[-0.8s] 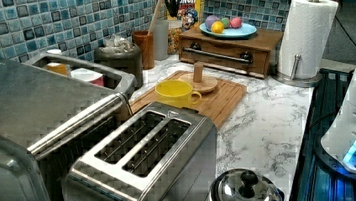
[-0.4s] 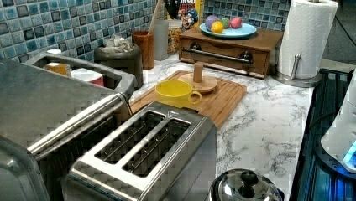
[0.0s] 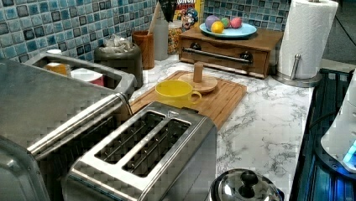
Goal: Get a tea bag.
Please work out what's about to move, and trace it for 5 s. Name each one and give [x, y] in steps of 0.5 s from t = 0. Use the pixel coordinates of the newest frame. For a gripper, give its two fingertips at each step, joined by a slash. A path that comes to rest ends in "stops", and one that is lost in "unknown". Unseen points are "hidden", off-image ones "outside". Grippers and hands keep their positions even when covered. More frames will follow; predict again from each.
tea bag: [118, 42] [118, 42] [118, 42] [118, 42] [118, 42] [119, 42] [120, 43] [121, 43] [121, 41] [122, 39] [120, 21]
black robot gripper: [168, 22]/[171, 22] [156, 22]/[159, 22] [143, 23]/[147, 23] [122, 19]/[142, 18] [110, 21]/[138, 19] [110, 33]/[137, 28] [114, 46]/[135, 43] [119, 46]/[124, 45] [119, 42]/[124, 41] [119, 38]/[123, 37] [116, 18]/[120, 18]

